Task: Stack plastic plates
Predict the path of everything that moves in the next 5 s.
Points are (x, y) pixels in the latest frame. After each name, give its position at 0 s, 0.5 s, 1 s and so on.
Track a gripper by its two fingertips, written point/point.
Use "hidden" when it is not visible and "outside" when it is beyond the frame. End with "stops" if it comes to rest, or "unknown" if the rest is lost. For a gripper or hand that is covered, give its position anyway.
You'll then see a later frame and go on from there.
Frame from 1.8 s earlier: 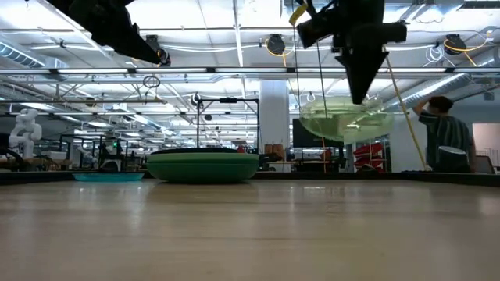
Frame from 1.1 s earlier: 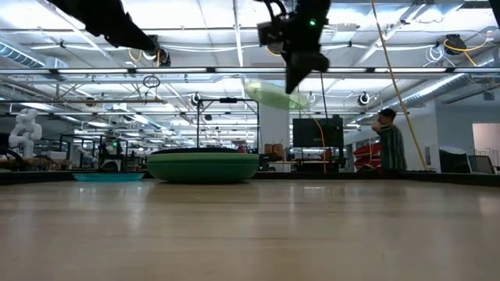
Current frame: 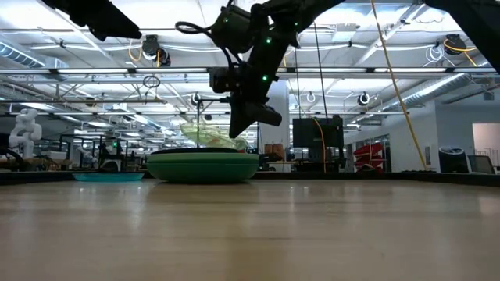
robot's left gripper: (141, 36)/(139, 31) (141, 36)/(139, 31) (141, 36)/(139, 31) (141, 43)/(140, 36) (138, 86)/(142, 82) (123, 118)/(127, 118) (124, 139)/(125, 140) (123, 155)/(124, 156) (115, 174)/(117, 175) (119, 174)/(122, 175) (114, 181)/(116, 183)
robot's right gripper: (235, 137)/(235, 137) (228, 132)/(227, 130) (219, 119)/(219, 114) (238, 81)/(238, 81) (263, 96)/(261, 97) (271, 69)/(269, 70) (281, 72)/(279, 73) stops

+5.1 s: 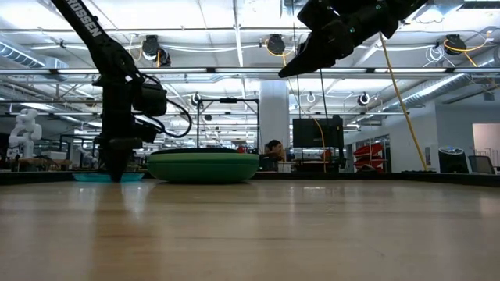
translucent blue plate: (109, 177) (106, 176) (105, 176) (100, 167) (123, 149) (145, 130) (179, 106) (188, 101) (191, 116) (192, 130) (187, 151)
robot's left gripper: (113, 181)/(115, 183) (112, 182)/(113, 183) (111, 179)/(111, 179) (108, 166)/(108, 166) (120, 141)/(120, 141) (147, 116)/(147, 116) (179, 90)/(179, 90) (185, 82)/(186, 82) (190, 97)/(190, 96) (191, 105)/(192, 104) (182, 103)/(186, 101)
robot's right gripper: (281, 73)/(280, 74) (281, 73)/(279, 74) (281, 72)/(279, 74) (281, 72)/(279, 73) (281, 72)/(279, 73) (278, 68)/(276, 69) (277, 67)/(275, 68) stops

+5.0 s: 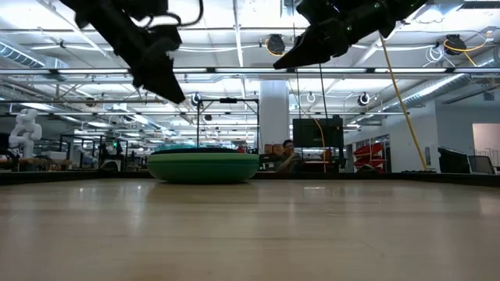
robot's left gripper: (182, 103)/(186, 101) (157, 67)/(155, 62) (134, 66)/(128, 61) (115, 58)/(108, 51) (113, 72)/(105, 66) (113, 72)/(105, 65) (111, 81)/(103, 74) stops
robot's right gripper: (276, 65)/(274, 65) (300, 97)/(298, 99) (334, 76)/(330, 79) (360, 74)/(357, 76) (371, 56)/(367, 60) (378, 64)/(374, 66) (390, 58)/(387, 57) (386, 71)/(384, 71) (387, 77)/(385, 80) stops

